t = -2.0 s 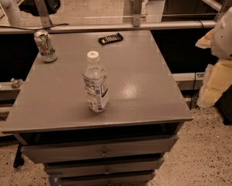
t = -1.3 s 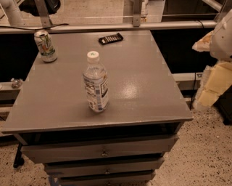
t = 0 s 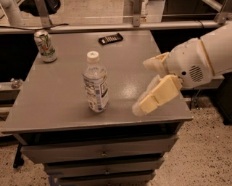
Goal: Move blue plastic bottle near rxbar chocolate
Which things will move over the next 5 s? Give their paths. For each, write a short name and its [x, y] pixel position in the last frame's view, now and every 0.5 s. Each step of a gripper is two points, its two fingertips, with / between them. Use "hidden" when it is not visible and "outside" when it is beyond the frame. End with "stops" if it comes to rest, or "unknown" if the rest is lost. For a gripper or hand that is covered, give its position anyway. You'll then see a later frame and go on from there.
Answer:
clear plastic bottle with blue label: [96, 84] [96, 84] [96, 84] [96, 84] [96, 84] [96, 83] [98, 80] [105, 74] [117, 61] [139, 46] [142, 42]
robot gripper: [135, 111]/[144, 64] [132, 112]/[141, 64] [120, 110]/[128, 62] [106, 112]/[116, 62] [98, 116]/[109, 66] [91, 103]/[104, 71] [93, 90]/[102, 75] [100, 86]/[110, 69] [111, 75]/[123, 58] [133, 61]/[144, 45] [135, 56]/[147, 41]

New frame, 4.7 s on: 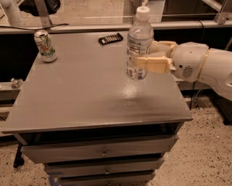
clear plastic bottle with blue label: [140, 46] [144, 40] [145, 32] [144, 24] [140, 22] [133, 22] [129, 22] [127, 22] [128, 23] [129, 23] [130, 23]
robot gripper: [133, 61]/[144, 45] [137, 54]/[149, 39] [138, 44]/[149, 31] [137, 33]/[146, 23] [133, 29]/[142, 21] [127, 29]/[135, 20] [123, 28]/[132, 20] [121, 27]/[130, 21] [122, 28]/[130, 21] [122, 29]/[131, 20] [121, 31]/[133, 19]

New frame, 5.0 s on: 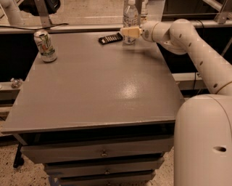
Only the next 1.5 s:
robot gripper: [121, 31]/[133, 19] [124, 33]/[139, 16] [135, 34]/[153, 16] [146, 35]/[164, 16]

